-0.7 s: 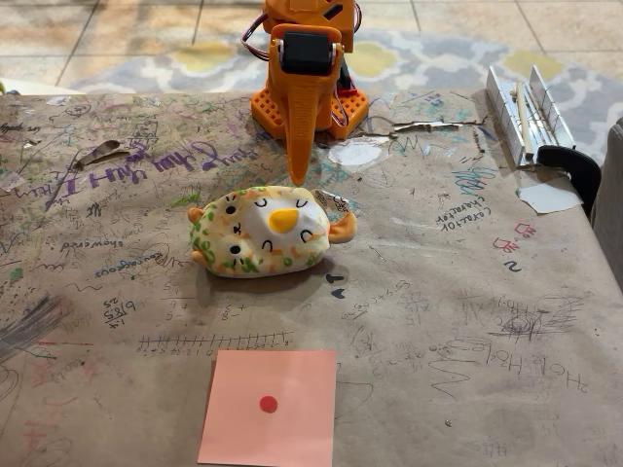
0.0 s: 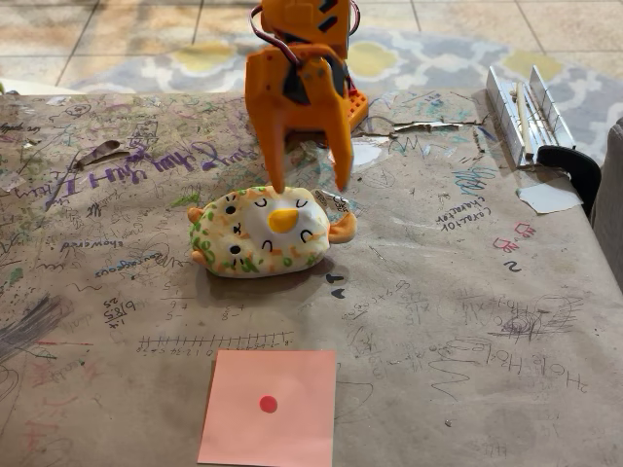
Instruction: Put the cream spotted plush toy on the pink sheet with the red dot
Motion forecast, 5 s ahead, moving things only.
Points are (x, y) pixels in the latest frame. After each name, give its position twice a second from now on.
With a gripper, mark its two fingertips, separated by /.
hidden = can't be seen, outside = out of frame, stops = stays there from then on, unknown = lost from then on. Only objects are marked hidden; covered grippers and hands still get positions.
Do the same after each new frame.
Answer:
orange robot gripper: (278, 191)/(342, 190) (281, 185)/(321, 187) (284, 180)/(301, 184) (286, 176)/(285, 182) (285, 176)/(284, 182) (282, 181)/(297, 186) (275, 195)/(332, 196) (165, 146)/(258, 150) (187, 198)/(277, 193) (209, 219)/(290, 216) outside

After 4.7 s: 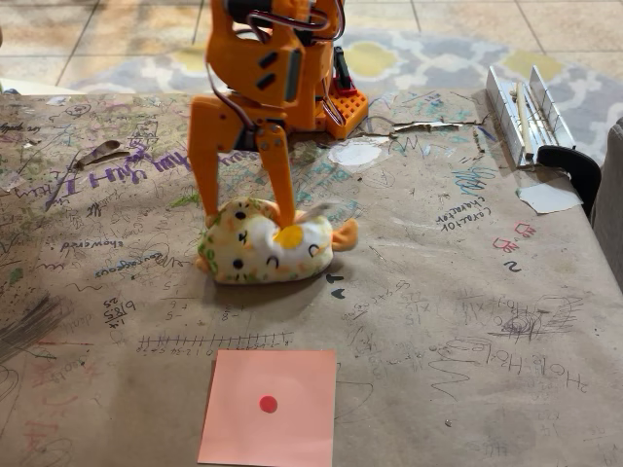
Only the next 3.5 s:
cream spotted plush toy: (271, 243) hidden hidden hidden hidden hidden hidden (258, 419)

